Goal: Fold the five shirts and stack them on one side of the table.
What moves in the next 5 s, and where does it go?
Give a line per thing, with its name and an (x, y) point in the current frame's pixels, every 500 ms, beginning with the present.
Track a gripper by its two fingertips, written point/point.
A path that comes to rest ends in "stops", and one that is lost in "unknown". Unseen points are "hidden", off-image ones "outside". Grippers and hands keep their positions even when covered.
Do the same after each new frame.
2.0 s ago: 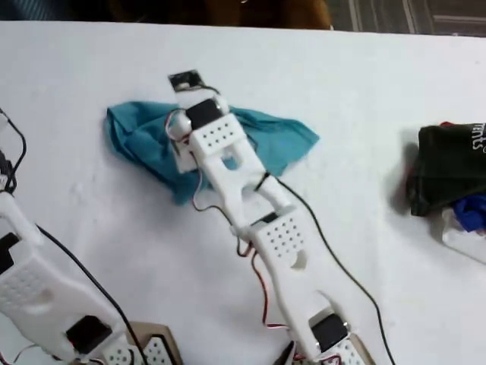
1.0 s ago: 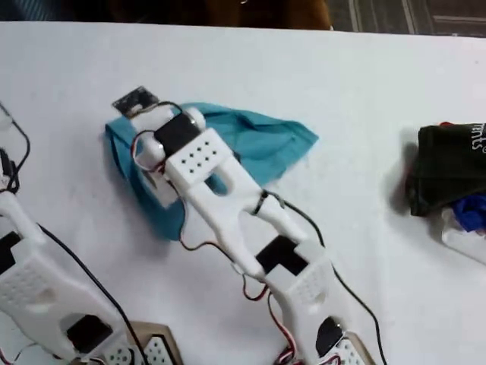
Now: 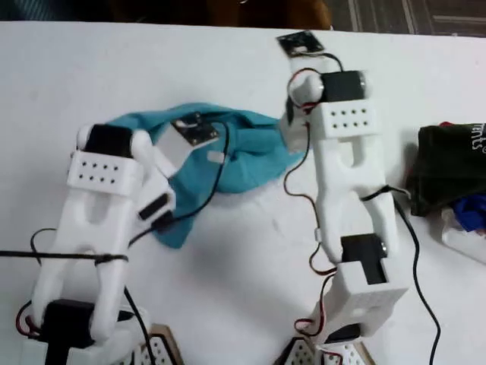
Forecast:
teal printed shirt: (196, 158) (196, 158) (196, 158) (196, 156) (199, 153) (191, 153) (191, 153) (189, 151) (197, 175) (197, 183) (197, 184)
left gripper: (161, 231)/(149, 227) (171, 235)/(154, 230) (180, 239)/(159, 234) (168, 223)/(158, 220) (120, 211)/(114, 209) (94, 209)/(88, 206) (95, 212)/(89, 209) (88, 198)/(82, 195) (73, 170)/(67, 168) (71, 164)/(65, 163) (72, 165)/(66, 163)
right gripper: (293, 144)/(297, 132) (297, 143)/(301, 130) (301, 142)/(304, 129) (308, 142)/(312, 128) (306, 142)/(310, 128) (263, 162)/(265, 148) (253, 161)/(256, 150) (248, 128)/(251, 121) (266, 151)/(268, 140) (279, 185)/(276, 162) (252, 171)/(250, 154)

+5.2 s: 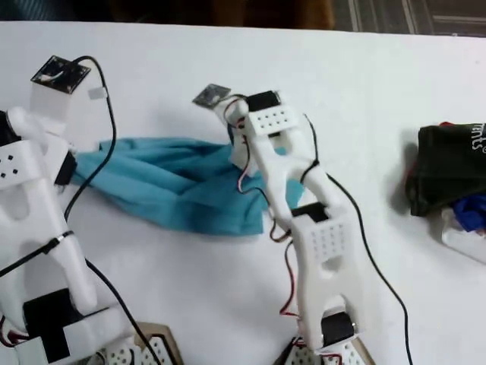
teal printed shirt: (197, 184) (200, 179) (201, 176) (201, 177) (201, 177) (201, 178) (199, 178) (198, 177) (196, 177) (194, 178) (195, 174)
left gripper: (72, 165)/(66, 163) (72, 165)/(66, 163) (72, 165)/(66, 163) (72, 165)/(66, 163) (72, 165)/(66, 163) (72, 165)/(66, 163) (68, 167)/(62, 165) (64, 168)/(58, 167) (63, 174)/(57, 172) (69, 184)/(63, 183) (71, 188)/(65, 186)
right gripper: (241, 166)/(239, 151) (245, 141)/(247, 135) (249, 138)/(250, 129) (250, 147)/(251, 133) (231, 152)/(230, 139) (226, 154)/(226, 145) (228, 148)/(229, 141) (232, 140)/(233, 134) (233, 136)/(235, 130) (230, 138)/(232, 132) (233, 129)/(236, 123)

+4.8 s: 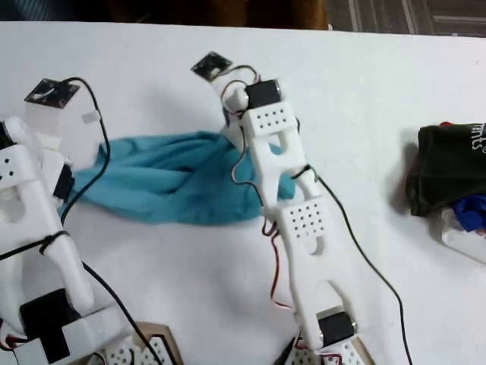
teal printed shirt: (194, 176) (196, 173) (192, 179) (192, 179) (192, 179) (192, 179) (197, 157) (178, 125) (169, 182) (168, 170) (168, 157)
left gripper: (71, 188)/(65, 186) (71, 188)/(65, 186) (71, 188)/(65, 186) (71, 188)/(65, 186) (71, 188)/(65, 186) (71, 188)/(65, 186) (49, 156)/(43, 155) (47, 113)/(39, 112) (9, 196)/(0, 197) (38, 135)/(30, 135) (67, 73)/(60, 74)
right gripper: (229, 135)/(232, 129) (234, 125)/(237, 119) (221, 141)/(223, 132) (205, 163)/(204, 149) (201, 172)/(200, 157) (203, 168)/(206, 160) (239, 116)/(246, 113) (263, 53)/(271, 49) (317, 65)/(339, 70) (287, 54)/(304, 55) (257, 43)/(268, 40)

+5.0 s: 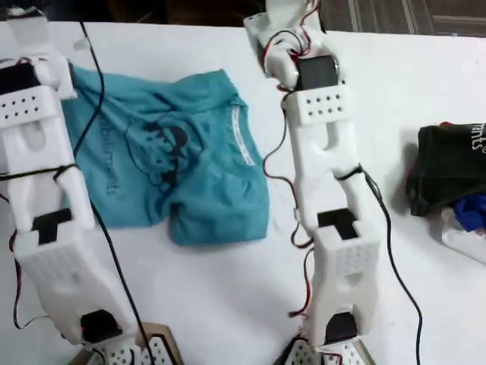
teal printed shirt: (168, 157) (168, 161) (169, 165) (171, 168) (173, 172) stops
left gripper: (67, 73)/(60, 74) (84, 97)/(77, 97) (97, 117)/(91, 117) (96, 121)/(90, 121) (95, 125)/(89, 125) (95, 128)/(88, 128) (96, 127)/(90, 127) (98, 126)/(92, 126) (99, 126)/(93, 126) (98, 125)/(92, 125) (93, 118)/(87, 118)
right gripper: (257, 43)/(268, 40) (239, 94)/(244, 83) (228, 135)/(227, 118) (241, 131)/(241, 116) (254, 128)/(254, 115) (264, 127)/(264, 114) (262, 133)/(260, 119) (259, 140)/(257, 123) (258, 141)/(255, 124) (258, 134)/(257, 122) (263, 102)/(264, 96)

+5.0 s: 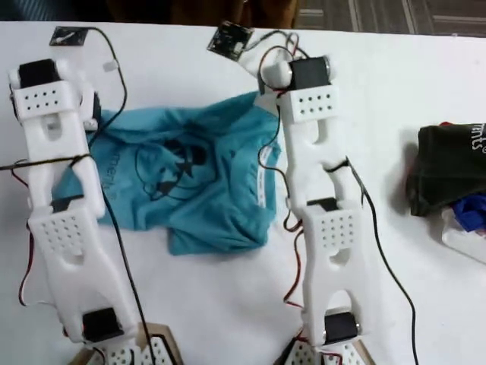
teal printed shirt: (175, 172) (175, 158) (116, 174) (112, 218) (110, 222) (110, 223) (113, 221) (134, 210) (178, 198) (181, 200) (184, 201)
left gripper: (93, 118)/(87, 118) (70, 81)/(63, 81) (20, 77)/(11, 78) (8, 158)/(2, 161) outside outside outside (45, 209)/(36, 212) (84, 177)/(68, 182) (89, 183)/(72, 186) (93, 188)/(77, 190)
right gripper: (263, 102)/(264, 96) (268, 73)/(273, 66) (302, 65)/(312, 59) (268, 110)/(273, 102) (210, 179)/(205, 159) (200, 179)/(193, 158) (190, 206)/(184, 190) (238, 191)/(239, 183) (299, 183)/(300, 174) (270, 187)/(267, 171) (241, 191)/(233, 168)

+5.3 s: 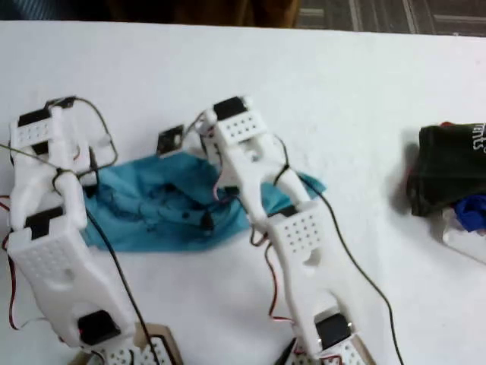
teal printed shirt: (186, 202) (187, 200) (186, 195) (186, 191) (179, 175) (180, 148) (182, 173) (189, 174) (188, 139) (175, 149) (173, 169)
left gripper: (96, 191)/(79, 192) (96, 191)/(79, 192) (88, 179)/(80, 181) (85, 172)/(79, 173) (70, 125)/(63, 127) (35, 95)/(26, 97) (19, 123)/(9, 125) (36, 119)/(26, 120) (65, 71)/(57, 72) (65, 74)/(58, 76) (73, 94)/(66, 96)
right gripper: (224, 193)/(213, 167) (219, 175)/(213, 158) (223, 141)/(222, 132) (225, 123)/(225, 116) (249, 90)/(253, 83) (300, 66)/(309, 59) (382, 76)/(396, 68) (384, 64)/(397, 57) (293, 31)/(301, 26) (262, 56)/(267, 51) (246, 90)/(251, 84)

